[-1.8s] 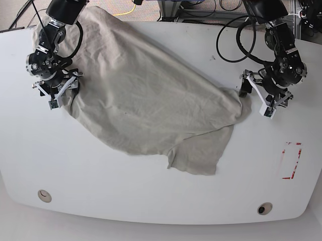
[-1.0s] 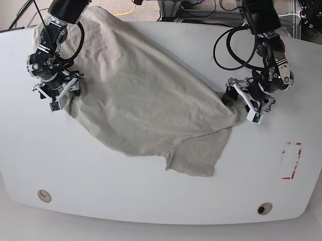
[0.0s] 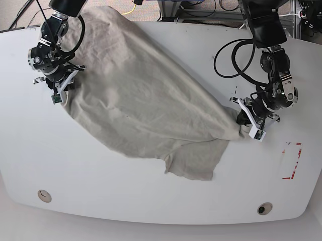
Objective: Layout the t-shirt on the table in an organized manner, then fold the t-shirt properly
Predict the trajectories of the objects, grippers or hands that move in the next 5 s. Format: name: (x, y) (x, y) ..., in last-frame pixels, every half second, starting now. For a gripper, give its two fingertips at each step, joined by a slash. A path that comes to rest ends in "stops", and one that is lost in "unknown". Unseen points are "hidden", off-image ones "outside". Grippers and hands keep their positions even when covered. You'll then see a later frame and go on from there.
beige t-shirt: (141, 97) (146, 98) (161, 103) (169, 105) (169, 104) (169, 104) (169, 104) (169, 99) (170, 95) stops
robot's left gripper: (239, 126)/(239, 126) (245, 145)/(245, 144) (258, 166)/(257, 166) (262, 164)/(261, 163) (261, 159)/(260, 159) (261, 159)/(261, 158) (261, 159)/(260, 159) (248, 161)/(247, 161) (233, 159)/(229, 156) (245, 164)/(229, 152) (278, 176)/(260, 167)
robot's right gripper: (72, 89)/(66, 90) (70, 89)/(64, 90) (90, 88)/(71, 92) (99, 120)/(78, 124) (107, 130)/(87, 132) (109, 117)/(90, 120) (101, 115)/(100, 115) (95, 92)/(95, 92) (100, 71)/(99, 71) (100, 72)/(91, 74) (100, 76)/(90, 78)

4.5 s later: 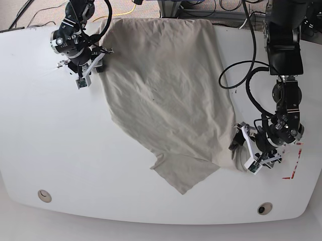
robot's left gripper: (245, 164)/(229, 152) (278, 176)/(260, 167) (265, 134)/(247, 124) (246, 100)/(229, 89) (241, 89)/(223, 79) (224, 78)/(207, 67) (224, 79)/(207, 68) (219, 78)/(202, 66) (215, 76)/(198, 64) (206, 74)/(205, 74) (214, 95)/(213, 95)
robot's right gripper: (100, 72)/(91, 74) (100, 76)/(90, 78) (100, 87)/(89, 89) (114, 121)/(93, 129) (124, 143)/(106, 148) (132, 141)/(114, 146) (143, 131)/(125, 137) (138, 131)/(134, 132) (136, 131)/(134, 132) (136, 131)/(134, 132) (126, 126)/(125, 126)

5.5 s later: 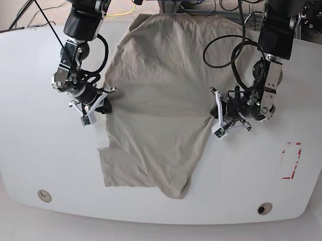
beige t-shirt: (170, 94) (164, 91) (162, 90) stops
robot's left gripper: (212, 117)/(212, 117) (210, 137)/(207, 132) (222, 147)/(208, 130) (226, 146)/(212, 127) (232, 135)/(217, 117) (242, 121)/(225, 104) (243, 113)/(226, 97) (240, 112)/(225, 99) (243, 108)/(228, 95) (275, 104)/(259, 96) (275, 81)/(259, 73)
robot's right gripper: (107, 107)/(106, 107) (109, 84)/(109, 84) (106, 77)/(85, 84) (97, 111)/(69, 119) (97, 145)/(73, 149) (86, 154)/(64, 153) (81, 137)/(60, 137) (93, 138)/(71, 138) (92, 138)/(82, 138) (89, 137)/(88, 137) (89, 137)/(89, 137)

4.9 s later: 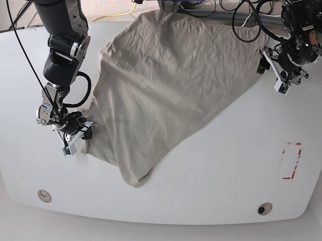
beige t-shirt: (162, 88) (162, 88) (162, 88) (162, 88) (161, 88) (163, 89) (175, 92) (183, 127) (180, 142) (175, 144) (171, 142)
robot's left gripper: (275, 83)/(259, 75) (270, 67)/(254, 59) (268, 59)/(252, 52) (268, 59)/(253, 52) (249, 56)/(249, 56) (251, 59)/(251, 59) (272, 105)/(272, 104) (288, 160)/(287, 159) (282, 174)/(281, 174) (278, 172)/(277, 171) (301, 173)/(284, 163)
robot's right gripper: (89, 137)/(89, 137) (89, 138)/(89, 138) (89, 137)/(89, 138) (89, 138)/(89, 138) (89, 138)/(89, 138) (87, 135)/(86, 135) (81, 150)/(81, 150) (70, 170)/(70, 170) (62, 175)/(61, 175) (65, 166)/(64, 166) (65, 164)/(65, 164)

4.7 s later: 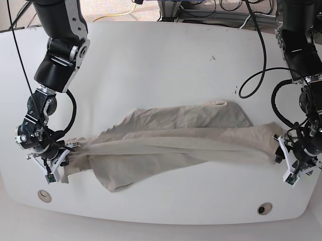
beige t-shirt: (172, 144) (171, 142) (171, 142) (171, 142) (171, 142) (171, 142) (169, 141) (167, 139) (159, 141) (165, 154) (177, 174)
robot's left gripper: (288, 171)/(276, 164) (306, 170)/(288, 160) (278, 146)/(260, 131) (255, 112)/(238, 98) (244, 106)/(227, 93) (235, 110)/(218, 98) (216, 108)/(201, 95) (210, 102)/(209, 102) (226, 120)/(226, 119) (244, 166)/(243, 165) (262, 217)/(262, 216)
robot's right gripper: (65, 164)/(64, 164) (65, 163)/(65, 163) (66, 163)/(66, 164) (67, 163)/(67, 164) (68, 159)/(67, 159) (68, 159)/(67, 159) (68, 159)/(67, 159) (68, 159)/(67, 159) (67, 159)/(67, 159) (63, 174)/(62, 174) (58, 195)/(58, 195)

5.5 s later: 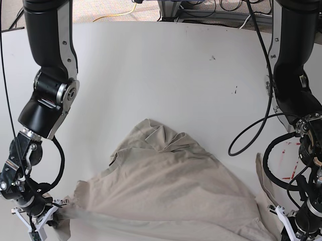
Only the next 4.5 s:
beige t-shirt: (168, 196) (160, 201) (159, 207) (164, 210) (163, 206) (154, 194) (151, 161) (163, 139) (168, 122) (173, 104)
robot's left gripper: outside outside outside outside outside (287, 239)/(287, 238) (271, 179)/(271, 178) (265, 140)/(264, 140) (267, 98)/(266, 97) (273, 70)/(272, 70)
robot's right gripper: (54, 225)/(54, 225) outside outside outside outside (13, 203)/(13, 203) (31, 151)/(30, 151) (55, 117)/(54, 117) (68, 85)/(67, 85) (72, 61)/(72, 61)

